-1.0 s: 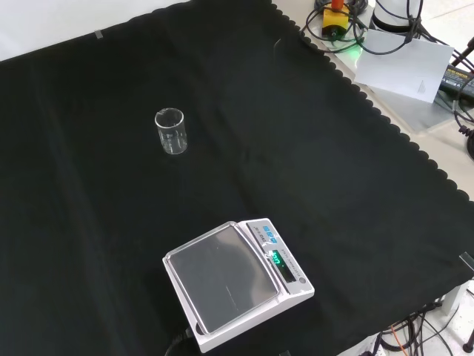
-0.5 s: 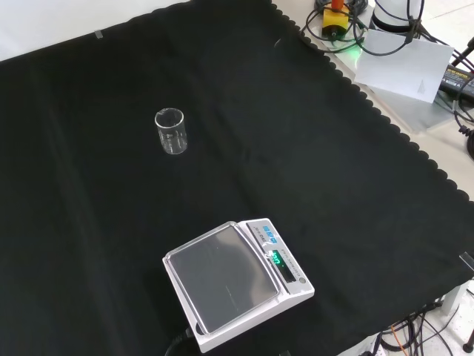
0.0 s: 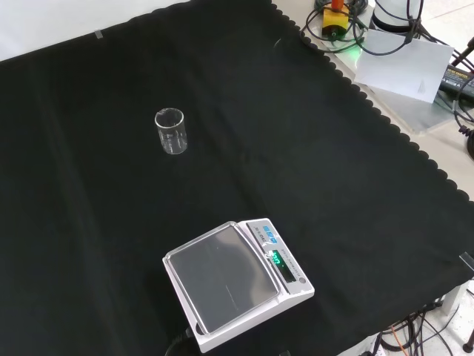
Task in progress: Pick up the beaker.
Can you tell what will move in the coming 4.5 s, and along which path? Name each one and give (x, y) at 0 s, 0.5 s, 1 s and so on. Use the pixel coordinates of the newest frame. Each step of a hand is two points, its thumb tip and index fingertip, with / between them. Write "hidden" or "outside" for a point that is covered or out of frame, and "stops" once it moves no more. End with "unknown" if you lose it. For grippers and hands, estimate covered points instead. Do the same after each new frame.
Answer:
white five-fingered robot hand: outside outside (222, 36)/(153, 10) (205, 72)/(138, 49) (193, 93)/(130, 73) (189, 113)/(124, 96) (187, 128)/(124, 113) (187, 139)/(125, 126) (186, 145)/(129, 136) (185, 136)/(146, 134)

